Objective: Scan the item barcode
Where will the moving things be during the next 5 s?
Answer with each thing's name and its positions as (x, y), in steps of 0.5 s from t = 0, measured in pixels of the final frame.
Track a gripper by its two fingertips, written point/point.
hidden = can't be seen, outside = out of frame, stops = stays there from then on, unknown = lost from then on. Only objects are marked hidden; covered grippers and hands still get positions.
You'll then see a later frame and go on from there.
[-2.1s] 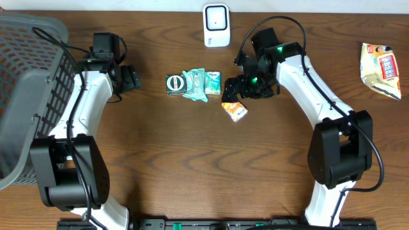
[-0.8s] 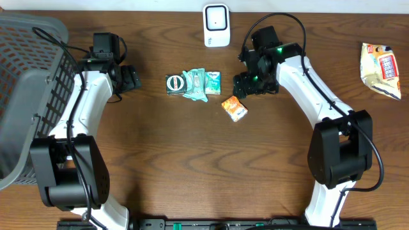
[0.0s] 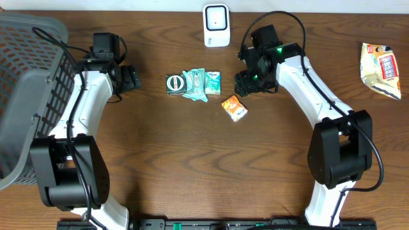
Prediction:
orange tissue pack: (235, 109) (235, 109) (235, 109) (232, 109) (233, 102) (232, 90) (231, 84) (230, 73) (229, 60) (229, 56) (228, 55)
right gripper: (240, 96)/(236, 88) (237, 102)/(233, 96) (234, 106)/(232, 102) (232, 107)/(231, 104) (233, 100)/(233, 98) (232, 88)/(232, 87) (231, 82)/(231, 80) (231, 72)/(231, 70) (229, 58)/(229, 57) (229, 54)/(229, 53) (229, 53)/(229, 52)

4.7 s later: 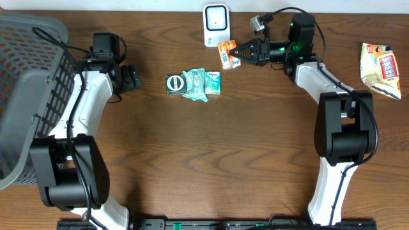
orange tissue pack: (229, 55) (228, 55) (228, 55) (217, 60) (200, 59) (196, 43) (207, 34) (221, 38) hidden hidden hidden
right gripper: (229, 53)/(229, 52) (228, 53)/(228, 52) (228, 53)/(228, 52) (217, 57)/(217, 56) (200, 57)/(200, 56) (197, 42)/(197, 41) (209, 34)/(209, 32) (224, 36)/(224, 33) (223, 30)/(223, 27) (222, 24)/(222, 21) (230, 22)/(230, 20)

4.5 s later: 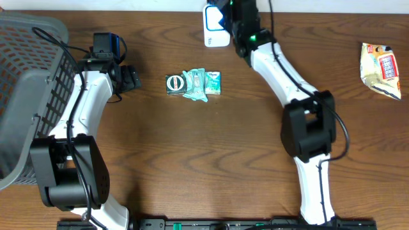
orange tissue pack: hidden hidden hidden hidden (339, 54) (343, 64) stops
right gripper: (222, 24)/(222, 21) (230, 22)/(230, 20) (239, 21)/(239, 18) (248, 19)/(248, 17) (332, 57)/(330, 50) (315, 56)/(314, 38) (238, 54)/(237, 50) (185, 80)/(181, 72) (173, 89)/(165, 79) (189, 89)/(184, 76) (202, 88)/(203, 80)

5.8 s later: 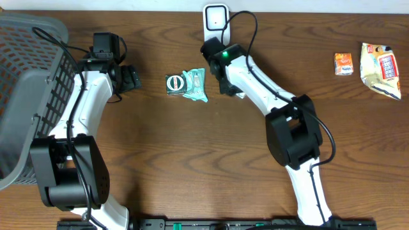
teal tissue pack: (236, 88) hidden hidden (233, 75) (233, 75) (232, 76) (227, 79) (227, 79) (227, 79) (229, 79) (230, 69)
right gripper: (228, 93)/(238, 93) (227, 99)/(240, 99) (231, 94)/(243, 93) (239, 73)/(236, 68) (243, 71)/(242, 61) (244, 72)/(244, 59) (233, 82)/(234, 70) (230, 81)/(232, 71) (228, 81)/(230, 73) (230, 81)/(232, 75) (232, 70)/(232, 68)

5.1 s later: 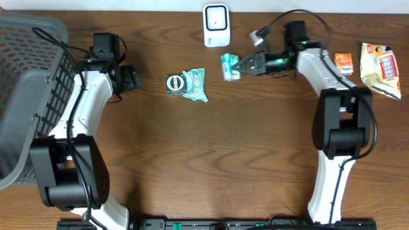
teal tissue pack: (231, 67) (242, 60) (245, 57) (237, 62) (234, 57) hidden hidden hidden hidden (335, 63) (330, 62)
right gripper: (232, 68)/(232, 66) (244, 61)/(244, 60) (247, 59)/(247, 58) (239, 63)/(239, 62) (234, 58)/(233, 55) (214, 33)/(213, 30) (216, 25)/(215, 22) (224, 22)/(223, 19) (242, 27)/(241, 22) (300, 60)/(298, 45) (292, 52)/(290, 33)

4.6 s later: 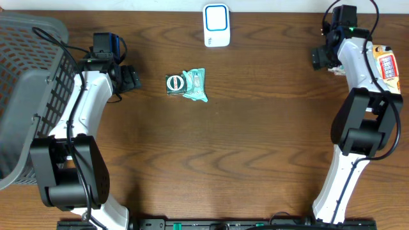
right gripper: (316, 68)/(313, 51) (274, 53)/(270, 36) (213, 72)/(206, 60) (184, 85)/(177, 73) (181, 80)/(176, 67) (182, 84)/(176, 70) (186, 83)/(181, 69) (196, 81)/(191, 66) (198, 82)/(193, 66) (196, 82)/(191, 66) (196, 87)/(193, 71)

